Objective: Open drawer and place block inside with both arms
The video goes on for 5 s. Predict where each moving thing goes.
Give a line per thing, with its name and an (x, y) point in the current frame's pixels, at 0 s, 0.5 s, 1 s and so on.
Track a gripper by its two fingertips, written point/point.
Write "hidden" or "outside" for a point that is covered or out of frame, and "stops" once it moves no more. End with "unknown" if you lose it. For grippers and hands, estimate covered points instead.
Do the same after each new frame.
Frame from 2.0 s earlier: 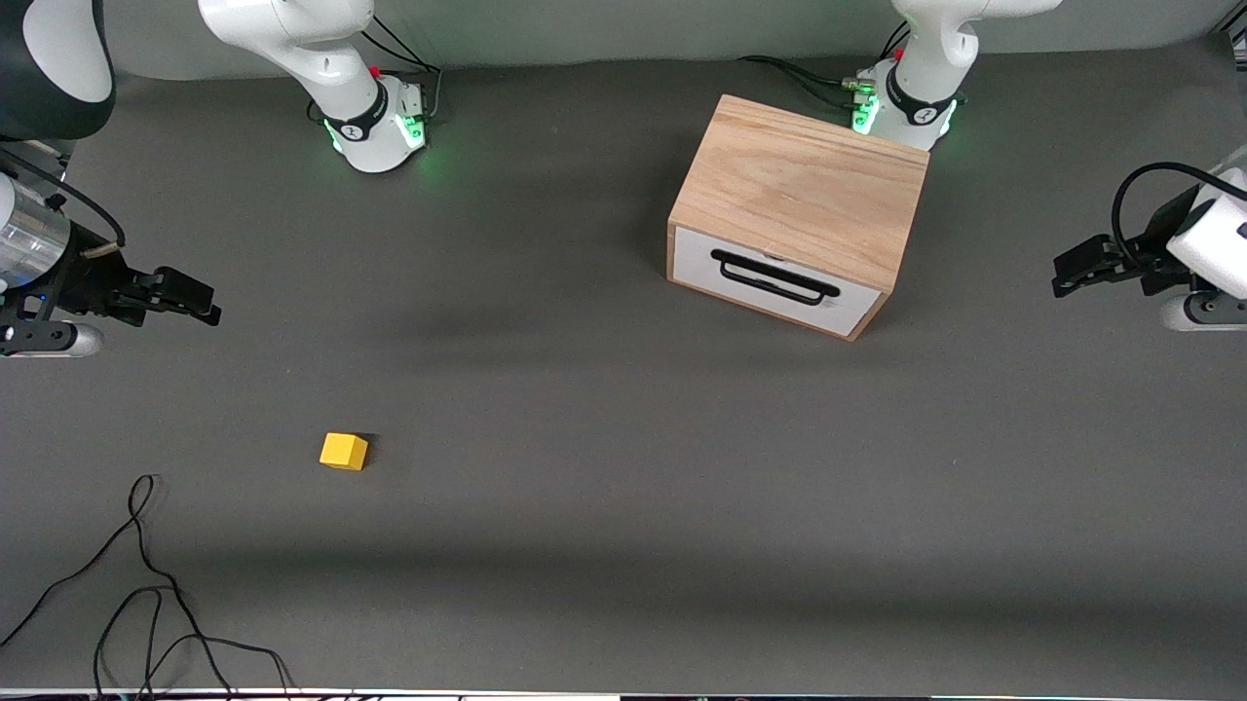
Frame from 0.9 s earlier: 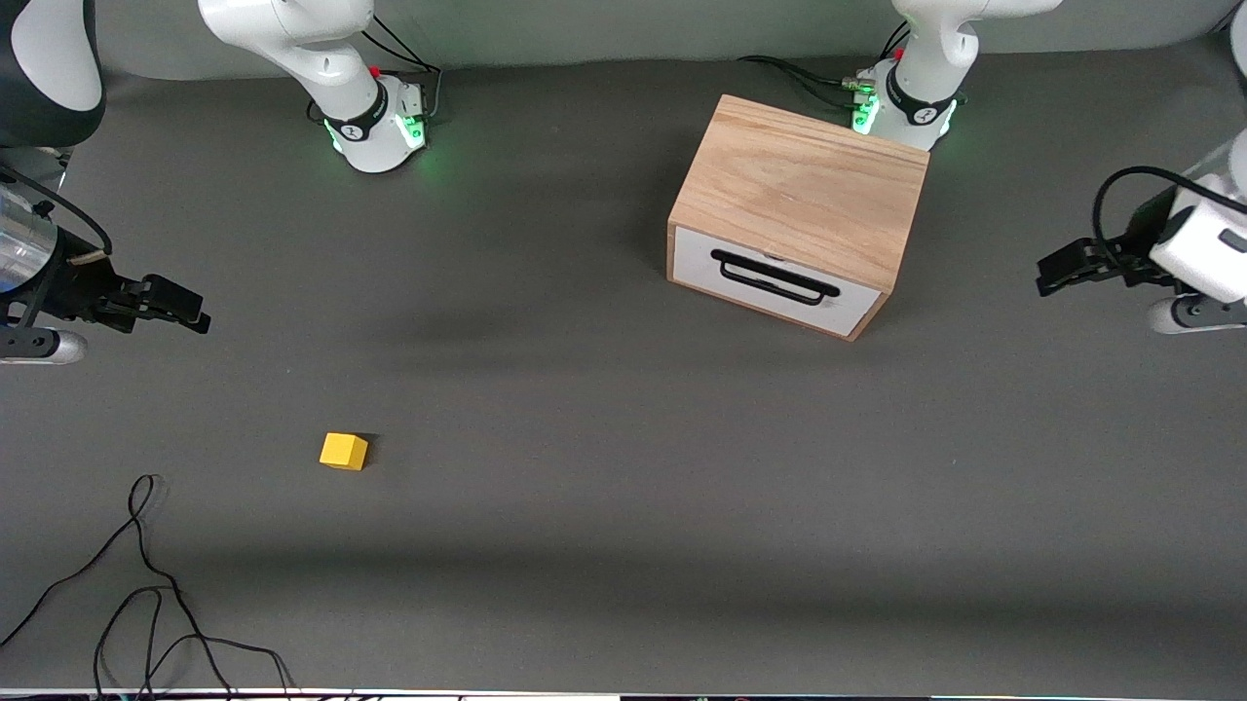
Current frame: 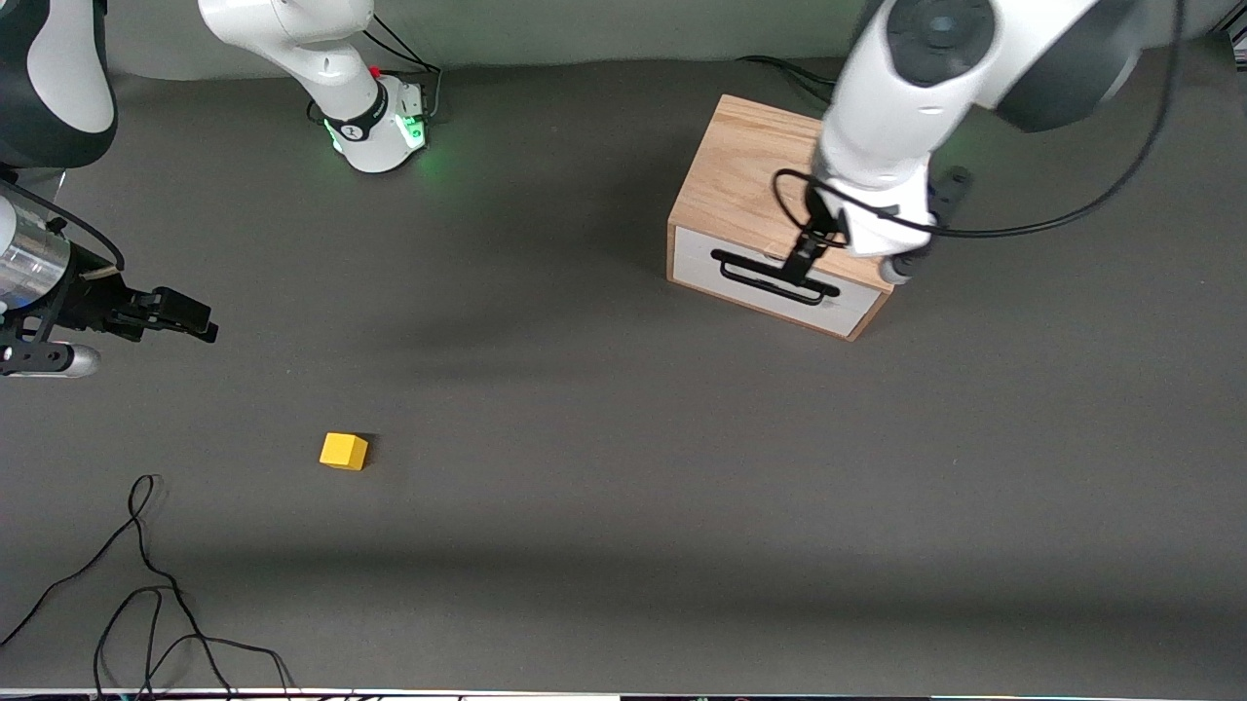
white-fronted wooden drawer: (795, 228) (795, 228) (795, 228) (795, 228) (795, 228) (795, 228) (794, 229) (793, 230) (790, 240) (785, 253) (779, 267)
robot's left gripper: (794, 274)/(831, 216) (771, 259)/(803, 199) (762, 294)/(790, 237) (757, 313)/(780, 259) (752, 326)/(774, 274) (750, 330)/(771, 280) (748, 336)/(768, 286) (744, 342)/(765, 292) (740, 351)/(761, 300) (733, 370)/(753, 319) (728, 381)/(749, 330)
robot's right gripper: (144, 334)/(212, 335) (145, 336)/(213, 337) (144, 337)/(212, 338) (136, 336)/(203, 339) (133, 337)/(200, 340) (135, 340)/(201, 343) (136, 342)/(203, 346) (137, 345)/(203, 349) (131, 349)/(196, 354) (140, 367)/(205, 372) (149, 385)/(213, 390)

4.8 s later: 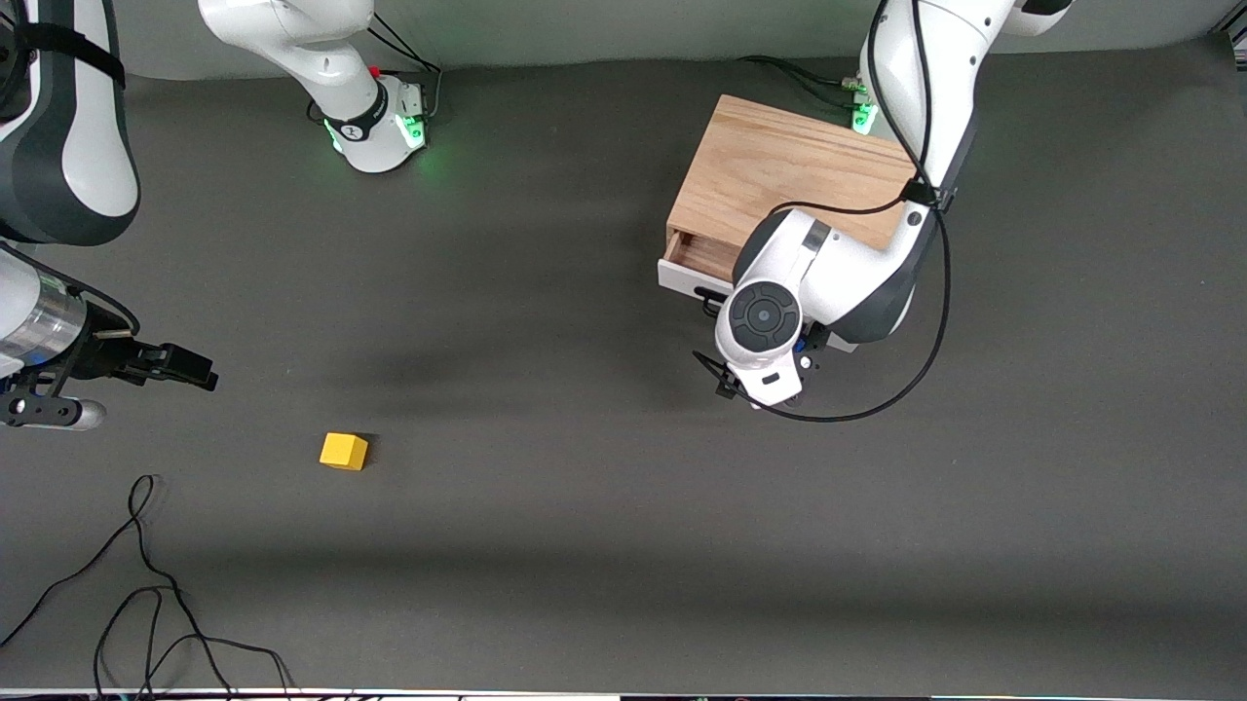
yellow block: (343, 452) (343, 452) (343, 452) (343, 452) (343, 452) (343, 452) (343, 452) (343, 452) (341, 454) (336, 453) (383, 429)
white-fronted wooden drawer: (781, 261) (774, 278) (765, 298) (754, 324) stops
robot's left gripper: (730, 377)/(750, 326) (724, 398)/(744, 347) (718, 416)/(738, 364) (703, 448)/(722, 397) (712, 469)/(731, 416) (825, 446)/(850, 385) (989, 376)/(1037, 324) (1043, 316)/(1105, 282) (1053, 296)/(1131, 288) (1060, 293)/(1141, 291) (1040, 291)/(1121, 291)
robot's right gripper: (147, 379)/(211, 384) (151, 393)/(215, 398) (153, 393)/(217, 397) (169, 394)/(233, 398) (194, 404)/(258, 406) (218, 425)/(280, 426) (266, 449)/(322, 450) (310, 449)/(362, 449) (320, 451)/(357, 451) (310, 460)/(342, 460) (363, 423)/(397, 429)

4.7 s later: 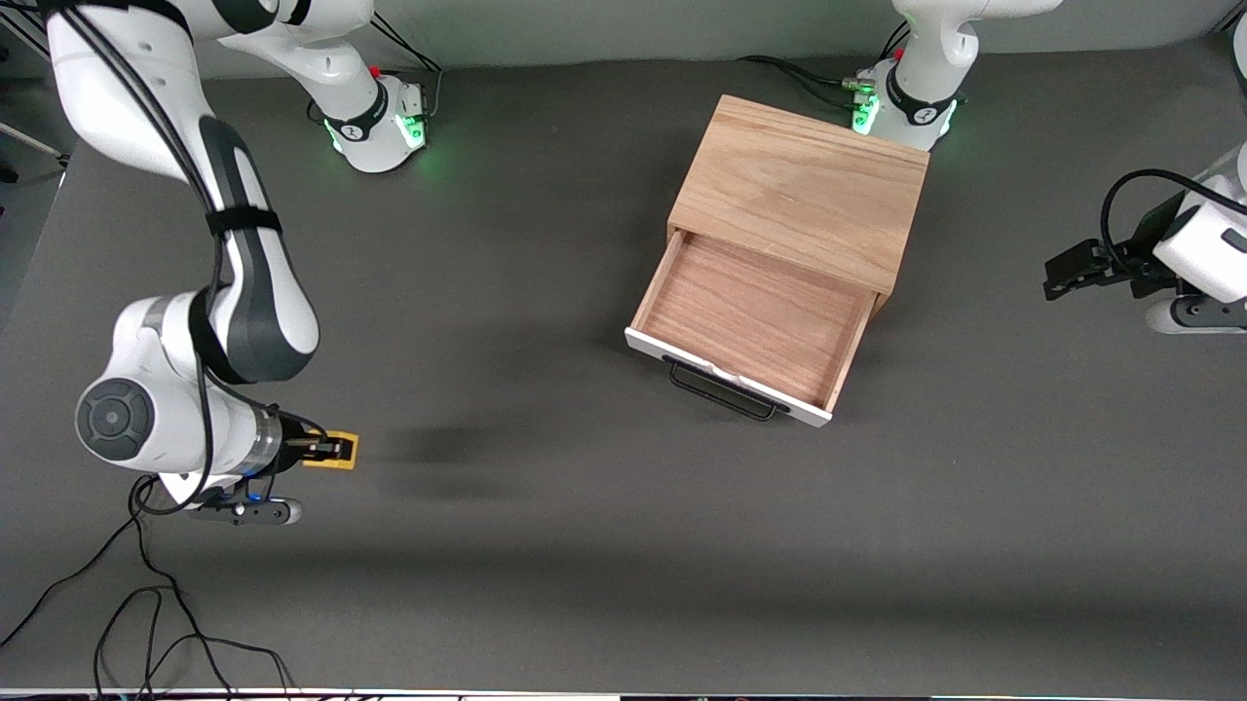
yellow block: (333, 450) (432, 408) (531, 366) (645, 302) (714, 281) (728, 299) (730, 309) stops
robot's right gripper: (314, 448)/(347, 451) (423, 401)/(457, 410) (511, 366)/(545, 377) (625, 301)/(661, 308) (691, 294)/(727, 295) (710, 308)/(742, 311) (710, 311)/(743, 315) (702, 305)/(758, 311) (662, 317)/(724, 331) (467, 382)/(530, 402) (217, 402)/(281, 414)

